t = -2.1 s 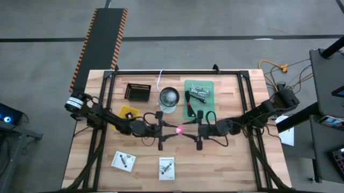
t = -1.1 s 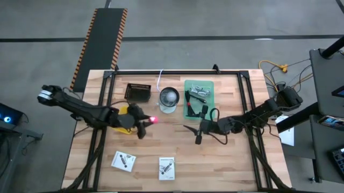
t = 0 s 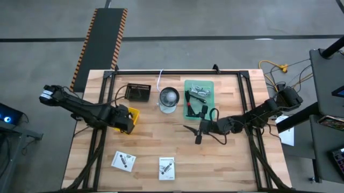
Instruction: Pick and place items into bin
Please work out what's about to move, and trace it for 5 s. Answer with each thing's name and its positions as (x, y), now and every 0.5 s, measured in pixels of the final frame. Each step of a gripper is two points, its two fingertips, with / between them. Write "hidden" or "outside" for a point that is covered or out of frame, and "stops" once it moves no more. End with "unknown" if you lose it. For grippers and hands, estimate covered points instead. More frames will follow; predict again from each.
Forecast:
white product box: (124, 161) (124, 161) (124, 161) (124, 161) (124, 161) (124, 161) (124, 161) (124, 161) (125, 161) (131, 162) (140, 160)
robot's left gripper: (120, 121)/(124, 123) (120, 121)/(124, 124) (120, 121)/(125, 126) (133, 134)/(134, 140) (133, 145)/(131, 153) (130, 148)/(129, 156) (130, 150)/(129, 157) (130, 150)/(128, 158) (130, 151)/(129, 156) (134, 156)/(134, 156) (143, 155)/(143, 155)

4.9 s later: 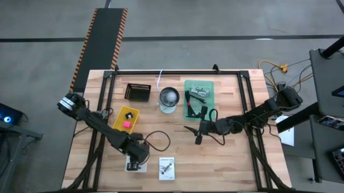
white product box: (137, 163) (150, 149) (157, 137) (154, 125) (149, 113) (139, 98) (134, 90) (135, 86) (138, 87) stops
robot's left gripper: (140, 157)/(140, 157) (150, 142)/(150, 142) (155, 129)/(155, 129) (154, 122)/(154, 122) (141, 108)/(141, 108) (130, 93)/(130, 93) (125, 85)/(125, 85) (128, 80)/(128, 80) (134, 81)/(134, 81) (136, 82)/(136, 82) (139, 82)/(139, 82)

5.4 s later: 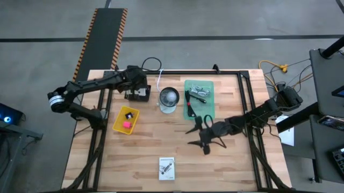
robot's left gripper: (138, 82)/(138, 82) (139, 84)/(139, 84) (140, 87)/(140, 87) (141, 87)/(141, 87) (141, 88)/(141, 88) (141, 87)/(141, 88) (140, 81)/(140, 86) (143, 87)/(143, 93) (145, 103)/(145, 108) (140, 92)/(140, 92) (138, 87)/(138, 87)

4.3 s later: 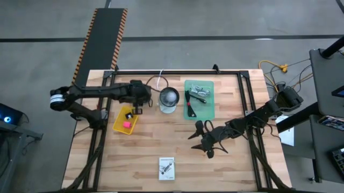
white product box: (167, 168) (167, 168) (167, 168) (167, 168) (167, 168) (167, 168) (167, 168) (167, 168) (167, 168) (167, 168) (164, 159)
robot's left gripper: (141, 96)/(141, 100) (138, 87)/(138, 87) (138, 88)/(138, 88) (137, 91)/(137, 91) (145, 103)/(145, 103) (156, 140)/(156, 140) (161, 156)/(159, 157) (160, 166)/(156, 169) (162, 171)/(158, 173) (162, 168)/(159, 170) (159, 163)/(159, 163)

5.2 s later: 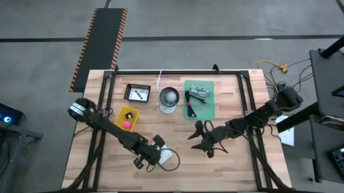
white product box: (162, 154) (154, 132) (146, 110) (140, 92) stops
robot's left gripper: (156, 157)/(156, 157) (147, 136)/(147, 136) (138, 108)/(138, 108) (138, 96)/(138, 96) (138, 96)/(138, 96) (137, 97)/(137, 97) (141, 94)/(141, 98) (150, 100)/(149, 101) (144, 109)/(144, 109) (138, 114)/(138, 114) (136, 115)/(136, 115)

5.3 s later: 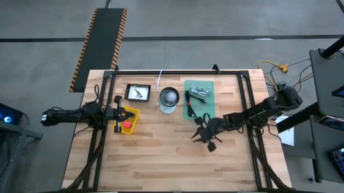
robot's right gripper: (192, 142)/(191, 139) (198, 125)/(198, 125) (209, 122)/(209, 122) (214, 116)/(214, 116) stops

